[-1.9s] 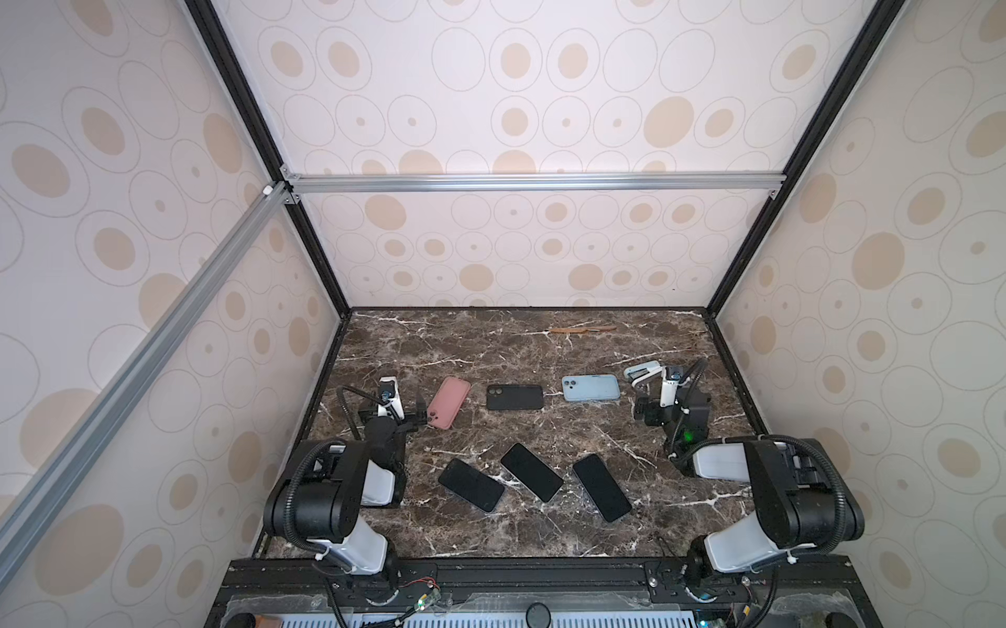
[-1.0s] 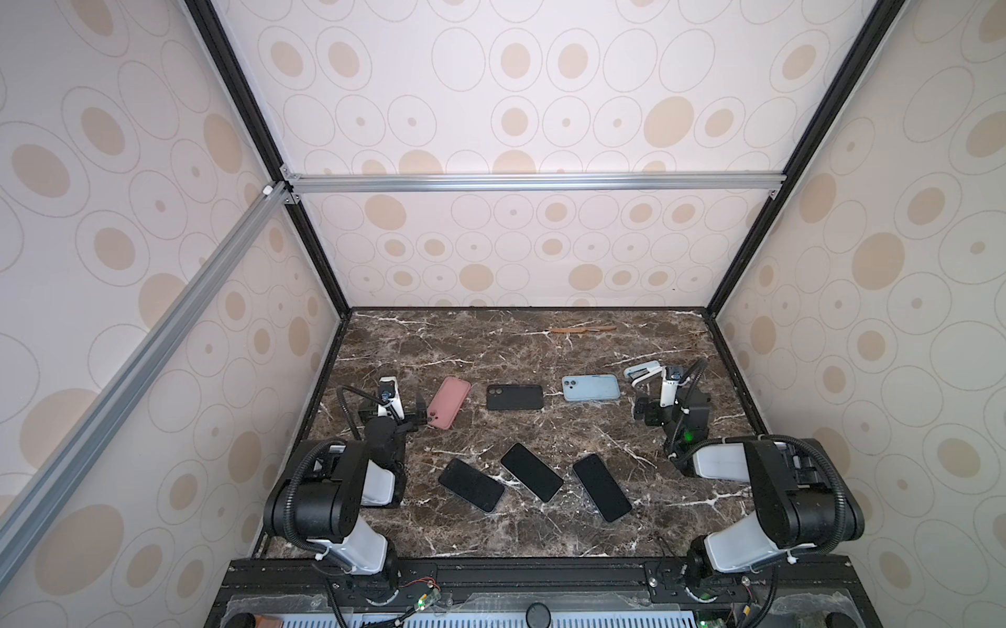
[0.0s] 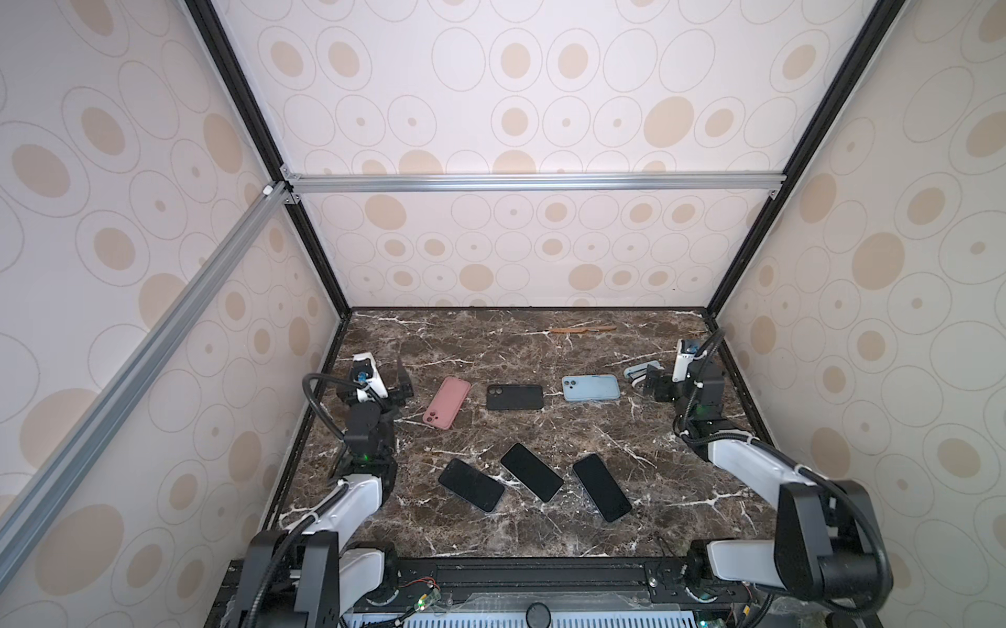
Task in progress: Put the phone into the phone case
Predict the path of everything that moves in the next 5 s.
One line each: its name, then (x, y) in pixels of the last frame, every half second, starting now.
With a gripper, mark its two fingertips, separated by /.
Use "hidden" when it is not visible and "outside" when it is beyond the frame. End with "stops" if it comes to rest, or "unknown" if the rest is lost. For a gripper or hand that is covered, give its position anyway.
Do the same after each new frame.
robot's left gripper: (358, 364)/(399, 357) (434, 332)/(469, 355) (469, 354)/(492, 388) (464, 363)/(488, 402) (470, 367)/(492, 405) (473, 368)/(495, 406) (471, 371)/(493, 409) stops
robot's right gripper: (649, 367)/(689, 369) (601, 394)/(636, 383) (584, 485)/(614, 458) (593, 507)/(630, 487) (601, 507)/(642, 498) (596, 513)/(637, 505) (588, 516)/(627, 504) (592, 502)/(631, 494) (587, 506)/(621, 496) stops

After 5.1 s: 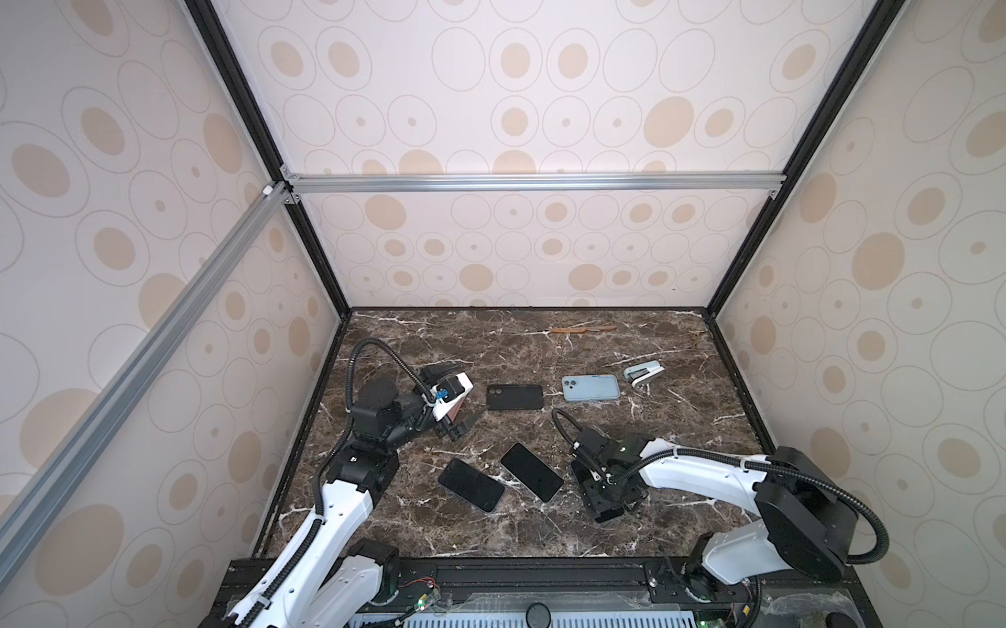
black phone: (597, 488) (601, 487) (609, 488) (610, 486) (609, 481) (610, 470) (610, 455) (594, 434) (588, 429) (580, 385) (566, 303)
robot's left gripper: (464, 369)/(488, 407) (463, 367)/(487, 403) (460, 363)/(486, 394) (459, 359)/(486, 386) (462, 346)/(489, 368) (481, 345)/(503, 358) (540, 362)/(557, 367) (574, 389)/(589, 393) (578, 410)/(582, 410) (576, 395)/(577, 396) (537, 297)/(538, 298)
robot's right gripper: (590, 509)/(616, 498) (597, 507)/(624, 497) (604, 509)/(631, 500) (604, 504)/(631, 496) (605, 500)/(632, 491) (605, 491)/(633, 482) (607, 481)/(634, 471) (590, 460)/(614, 445) (585, 455)/(608, 438) (577, 435)/(612, 410) (621, 315)/(651, 297)

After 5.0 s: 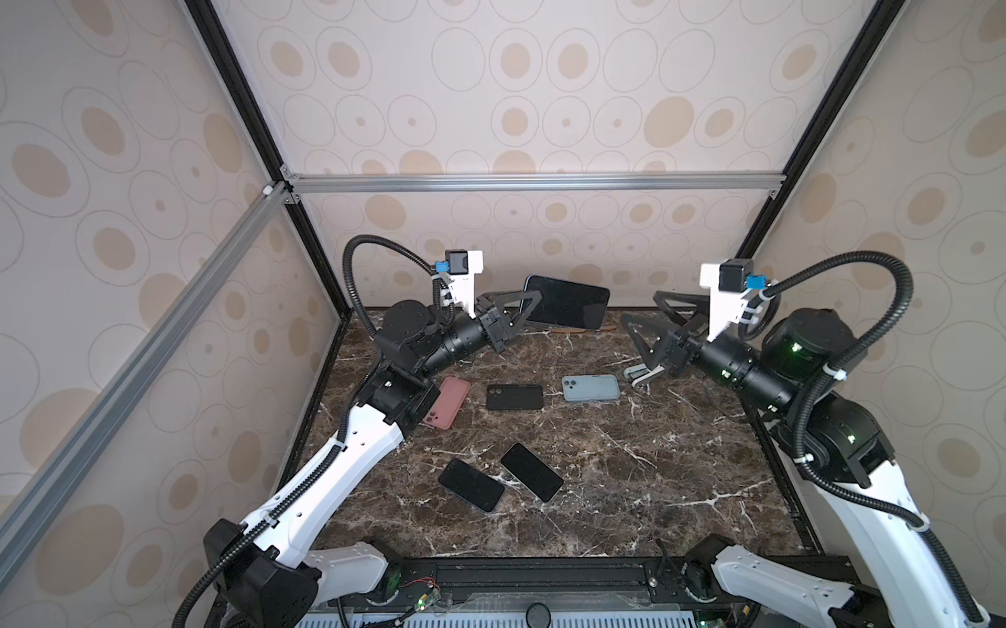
black phone: (566, 303) (564, 284) (566, 290) (566, 298) (566, 299) (568, 300) (602, 287) (632, 315) (654, 338) (673, 349) (672, 352)
robot's left gripper: (537, 297)/(538, 298) (526, 283)/(526, 284) (524, 290)/(524, 292) (522, 298)/(522, 299) (523, 298)/(523, 300) (527, 298)/(527, 299) (496, 272)/(510, 275) (525, 317)/(544, 316) (583, 346)/(592, 347) (597, 367)/(597, 367) (604, 384)/(605, 384)
robot's right gripper: (621, 315)/(650, 297) (605, 282)/(611, 271) (604, 290)/(603, 283) (602, 292)/(600, 289) (600, 295)/(598, 292) (598, 297)/(597, 296) (616, 283)/(617, 283) (647, 311)/(649, 311) (666, 335)/(667, 335) (677, 344)/(679, 344) (677, 348)/(679, 348)

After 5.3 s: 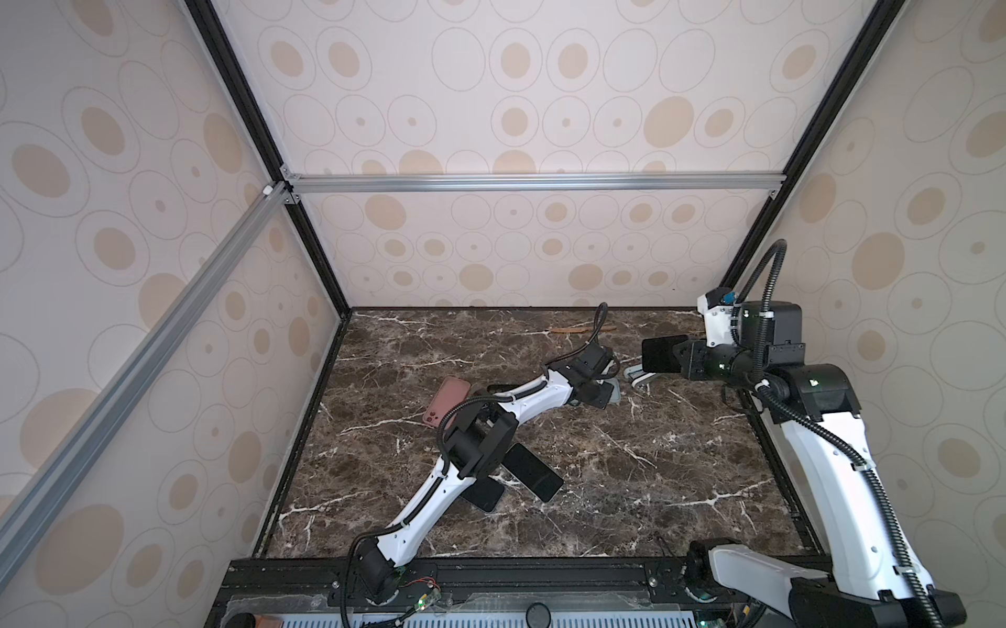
black phone: (671, 353) (668, 362) (654, 384) (630, 401) (610, 410) (594, 419) (589, 420) (585, 421) stops
light blue phone case: (593, 391) (587, 411) (583, 431) stops
robot's left gripper: (604, 394)/(604, 394) (591, 418)/(592, 418) (599, 437)/(601, 437) (561, 396)/(568, 396) (555, 406)/(565, 405) (550, 419)/(560, 418) (553, 426)/(560, 425) stops
robot's right gripper: (677, 349)/(679, 349) (678, 352)/(680, 352) (657, 382)/(659, 382) (639, 398)/(641, 398) (618, 405)/(619, 406) (602, 412)/(603, 413) (599, 416)/(600, 416) (594, 418)/(595, 419) (593, 420)/(594, 421) (594, 422)/(596, 424) (599, 429)/(606, 433)

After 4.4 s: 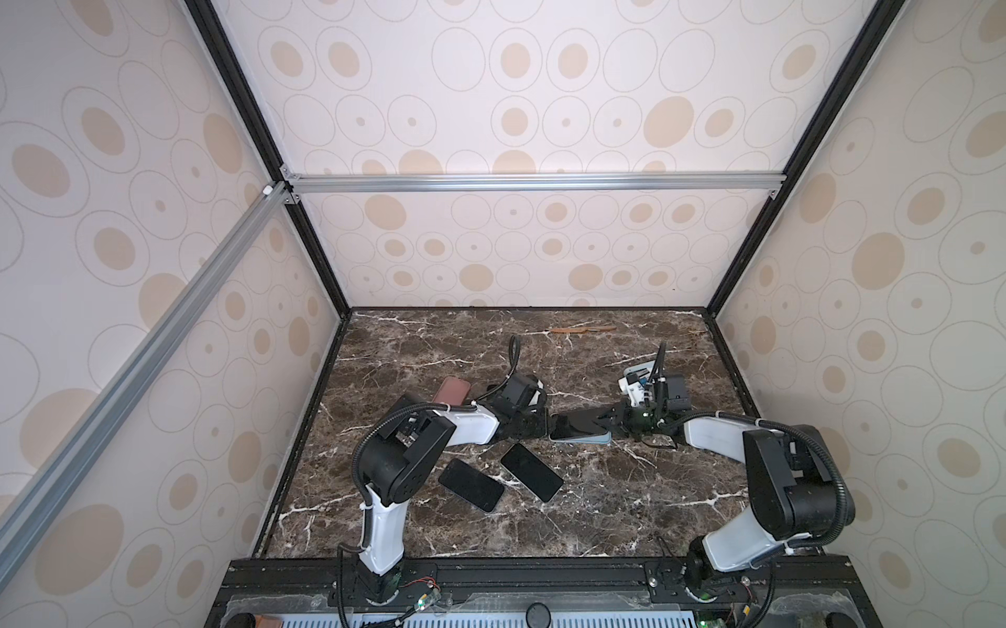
robot's right gripper: (593, 421)/(595, 422) (597, 426)/(604, 431) (604, 430)/(615, 436) (607, 433)/(617, 438) (607, 440)/(612, 443) (607, 441)/(610, 443) (608, 443)/(612, 445) (609, 445)/(612, 446) (608, 447)/(610, 447) stops

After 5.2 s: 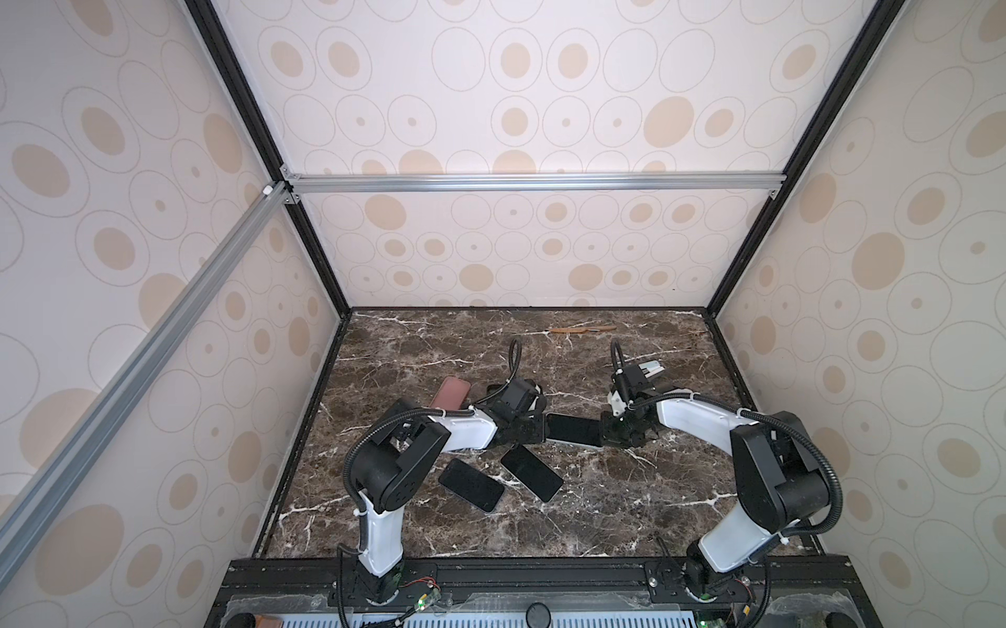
robot's left gripper: (547, 433)/(551, 432) (551, 413)/(557, 413) (550, 412)/(556, 411) (544, 424)/(551, 424) (544, 425)/(550, 424) (552, 404)/(559, 404) (549, 409)/(556, 409) (549, 414)/(555, 413) (548, 419)/(554, 419) stops
robot's right gripper: (601, 443)/(603, 443) (597, 423)/(600, 424) (601, 439)/(604, 439) (603, 443)/(606, 444) (603, 443)/(606, 443) (609, 405)/(613, 406) (605, 416)/(609, 417) (604, 426)/(607, 427) stops

